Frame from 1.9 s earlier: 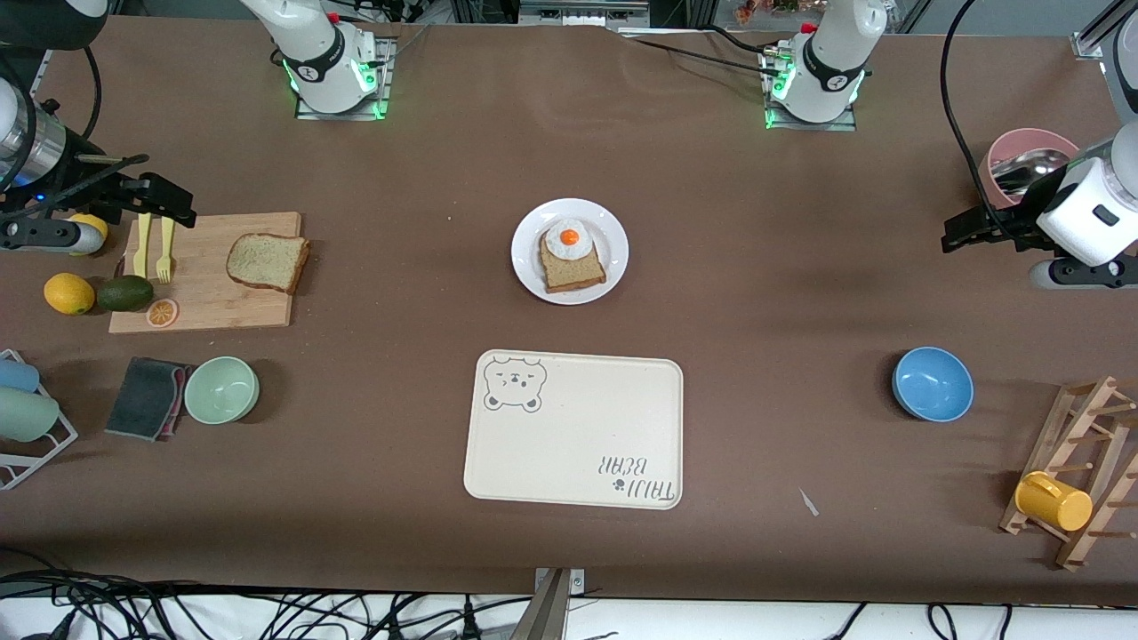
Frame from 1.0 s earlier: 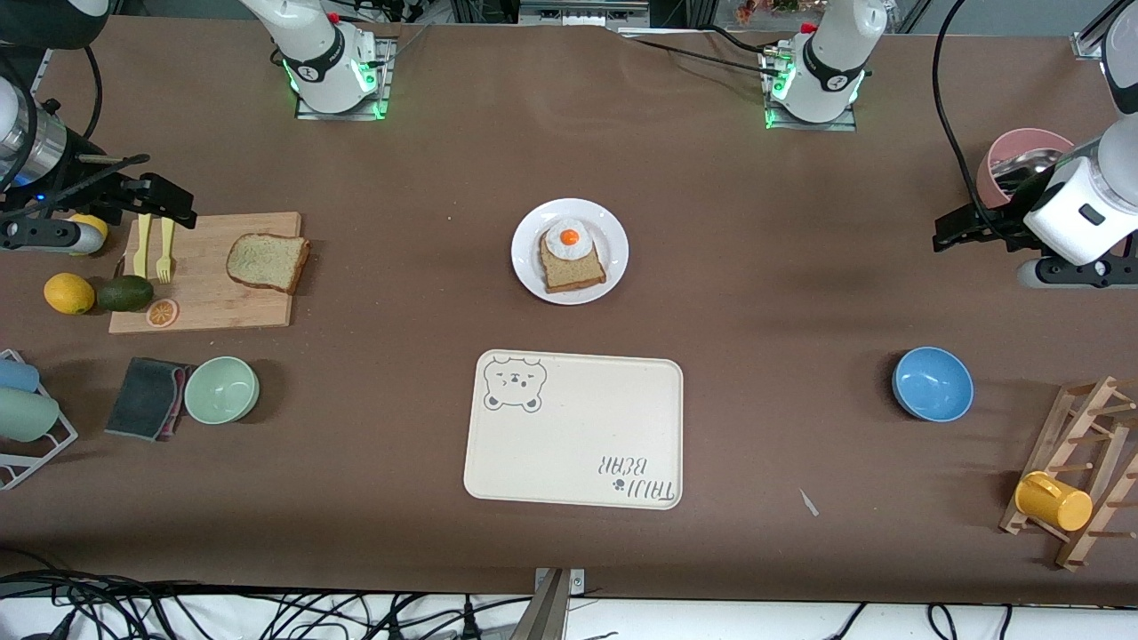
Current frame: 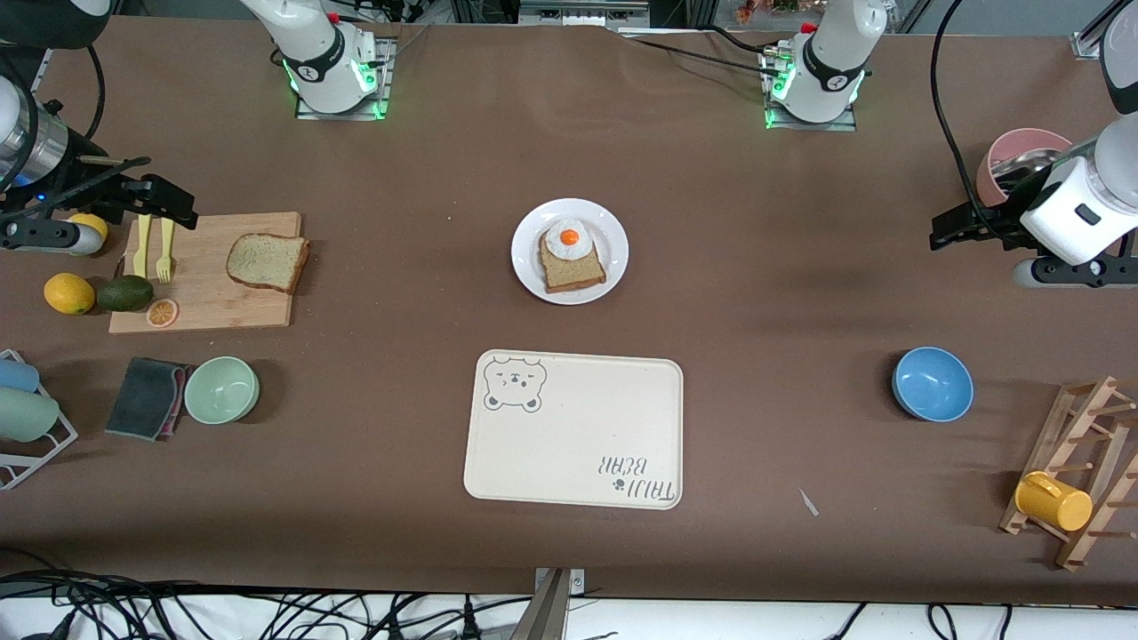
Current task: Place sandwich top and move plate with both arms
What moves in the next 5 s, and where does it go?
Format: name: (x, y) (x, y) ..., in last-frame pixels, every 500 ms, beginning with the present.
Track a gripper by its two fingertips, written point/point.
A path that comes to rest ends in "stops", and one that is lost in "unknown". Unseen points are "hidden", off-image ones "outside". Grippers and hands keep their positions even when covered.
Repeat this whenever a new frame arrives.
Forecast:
top bread slice: (267, 261) (267, 261) (267, 261) (267, 261) (267, 261) (267, 261) (267, 261) (267, 261) (267, 261) hidden (438, 235)
robot's right gripper: (124, 218)/(191, 223) (124, 218)/(191, 223) (153, 230)/(218, 233) (222, 253)/(280, 255) (255, 249)/(308, 255) (259, 256)/(309, 262) (270, 259)/(315, 265) (275, 259)/(306, 264) (276, 260)/(282, 261) (321, 251)/(327, 252) (455, 208)/(460, 208)

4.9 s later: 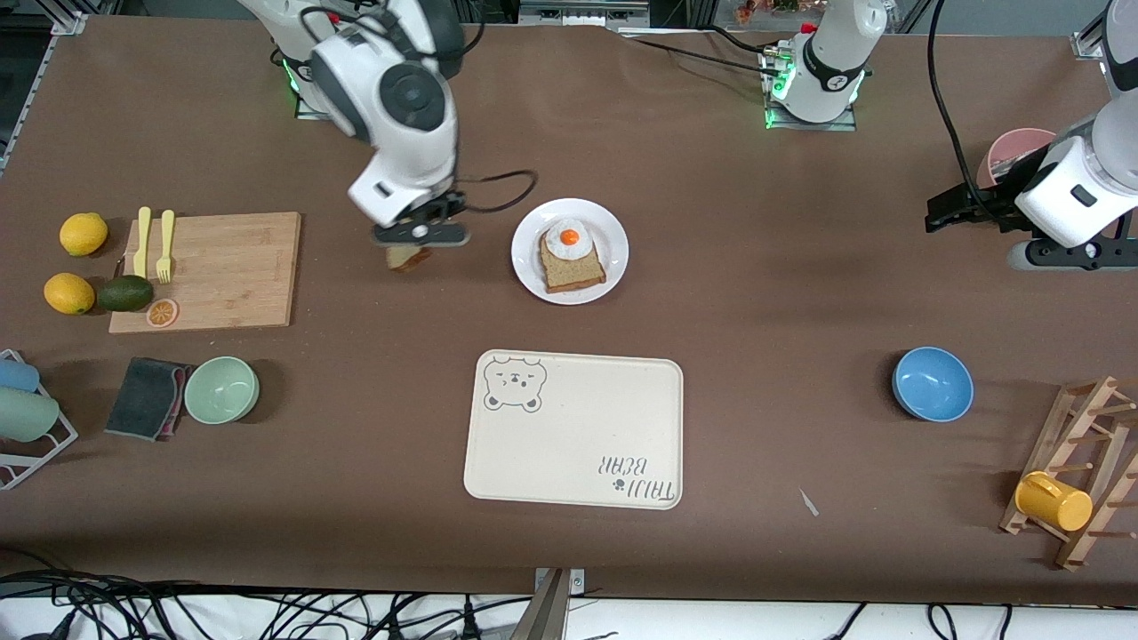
top bread slice: (407, 245) (520, 209) (546, 216) (551, 236) (557, 250) stops
robot's left gripper: (930, 224)/(998, 225) (938, 224)/(1006, 224) (923, 240)/(988, 240) (899, 262)/(960, 262) (877, 278)/(935, 279) (859, 281)/(916, 283) (825, 293)/(879, 296) (767, 298)/(813, 301) (690, 284)/(731, 286) (655, 270)/(693, 277) (633, 263)/(665, 270)
robot's right gripper: (419, 222)/(424, 222) (530, 183)/(535, 182) (555, 193)/(560, 193) (559, 219)/(564, 218) (563, 229)/(583, 227) (544, 213)/(593, 206) (404, 228)/(464, 227) (266, 208)/(332, 212) (135, 185)/(203, 197) (87, 197)/(157, 211) (75, 198)/(145, 212)

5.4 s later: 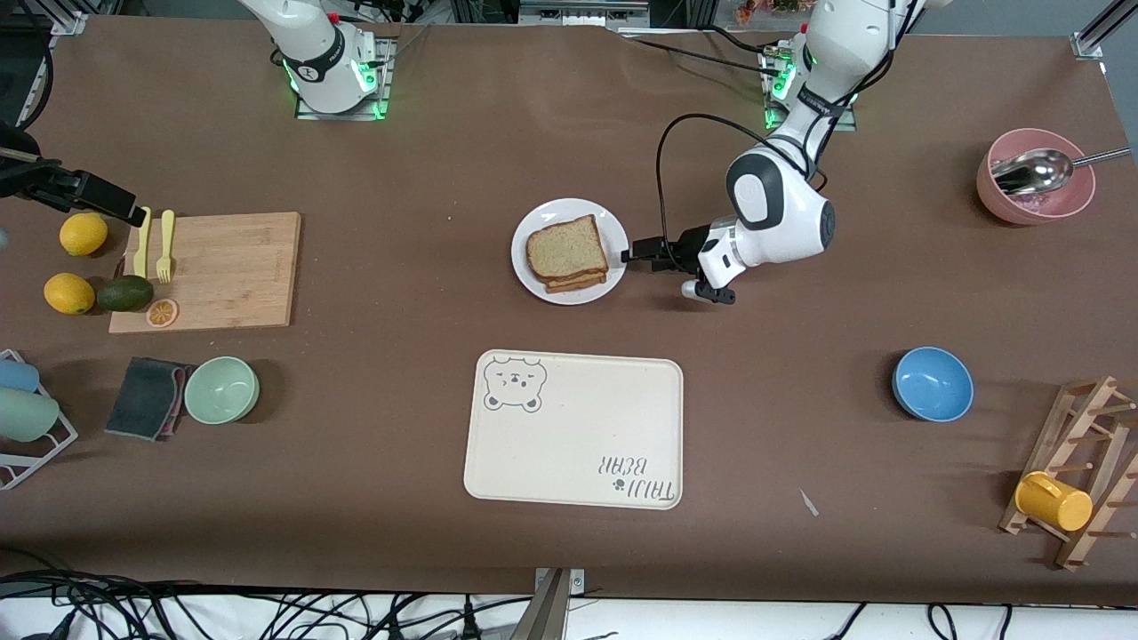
top bread slice: (565, 249) (565, 249) (565, 249) (565, 249) (565, 249) (565, 249) (564, 248) (561, 246) (559, 244) (554, 263) (547, 288)
white plate: (569, 251) (569, 251) (569, 251) (569, 251) (569, 251) (569, 251) (568, 250) (567, 250) (566, 249) (561, 267) (554, 290)
bread slice with fried egg: (571, 260) (571, 260) (571, 260) (571, 260) (571, 260) (571, 260) (569, 259) (567, 258) (564, 256) (560, 275) (554, 301)
robot's left gripper: (622, 258)/(650, 267) (605, 233)/(632, 245) (608, 224)/(635, 237) (605, 227)/(628, 238) (602, 229)/(619, 238) (602, 231)/(613, 238) (602, 234)/(610, 239) (603, 236)/(608, 239) (602, 238)/(604, 239) (600, 242)/(602, 243) (592, 269)/(593, 270)
robot's right gripper: (74, 206)/(140, 219) (97, 209)/(164, 220) (120, 222)/(188, 229) stops

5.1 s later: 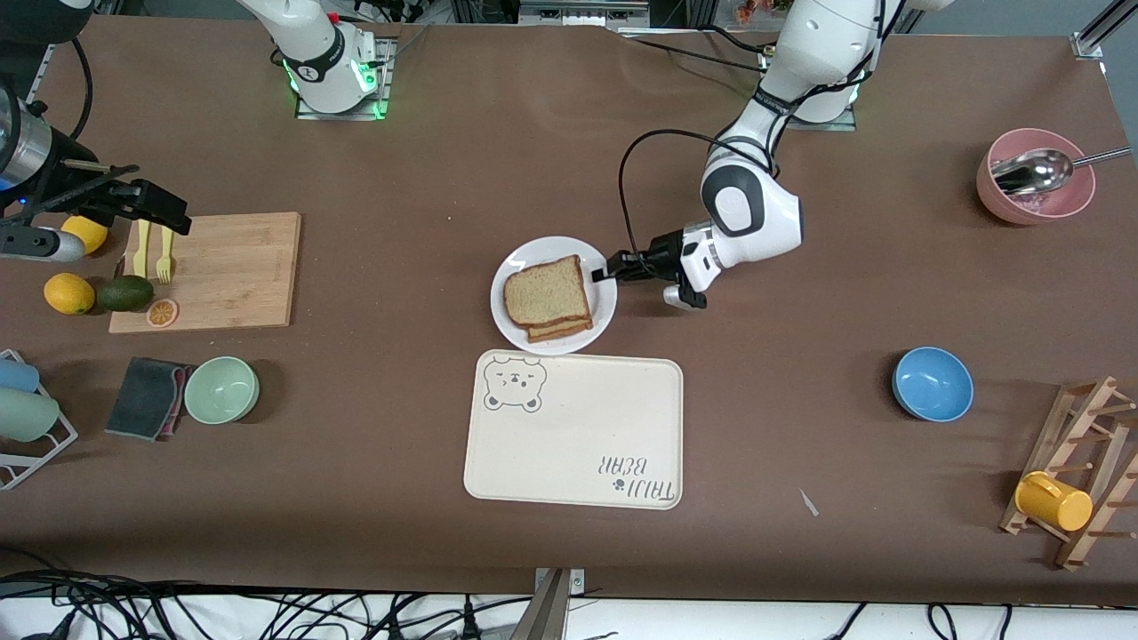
top bread slice: (546, 293) (578, 371) (590, 421) (580, 426) stops
white plate: (553, 295) (584, 373) (595, 421) (585, 425) stops
bread slice with fried egg: (553, 306) (586, 383) (599, 433) (589, 437) stops
robot's left gripper: (592, 278)/(594, 278) (618, 345)/(619, 345) (628, 391)/(629, 391) (616, 400)/(617, 400) (606, 395)/(607, 394) (614, 402)/(621, 400) (640, 395)/(648, 393) (685, 359)/(697, 359) (745, 311)/(783, 318) (828, 253)/(881, 261) (886, 225)/(946, 232)

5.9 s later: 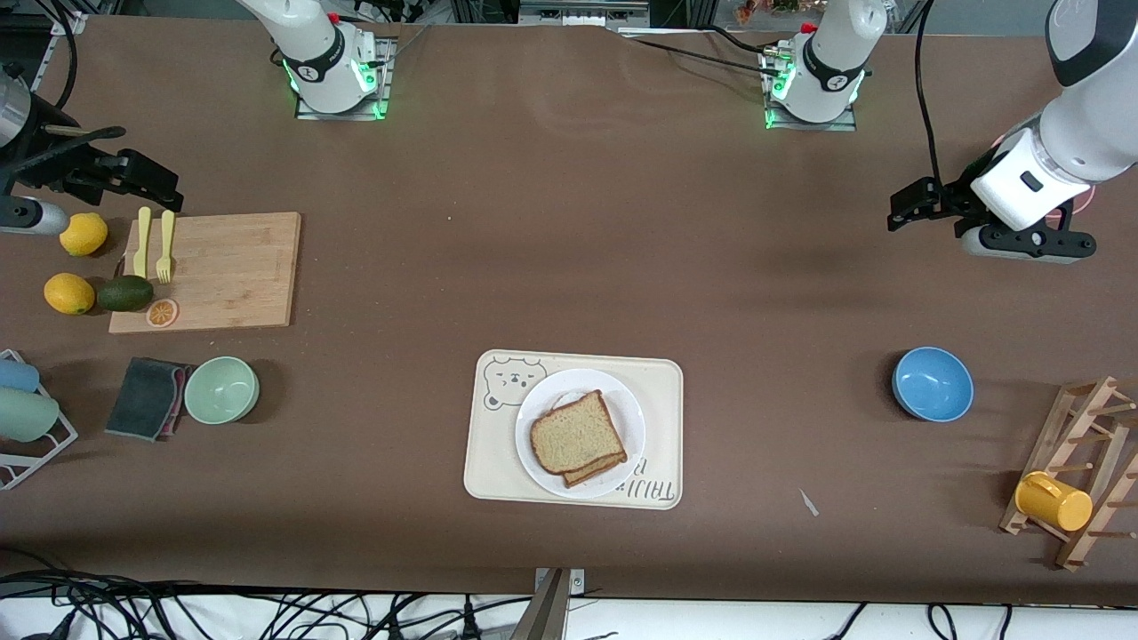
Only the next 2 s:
robot's left gripper: (886, 225)/(947, 232) (890, 224)/(951, 231) (944, 202)/(1013, 204) (949, 198)/(1019, 200) (981, 161)/(1061, 160)

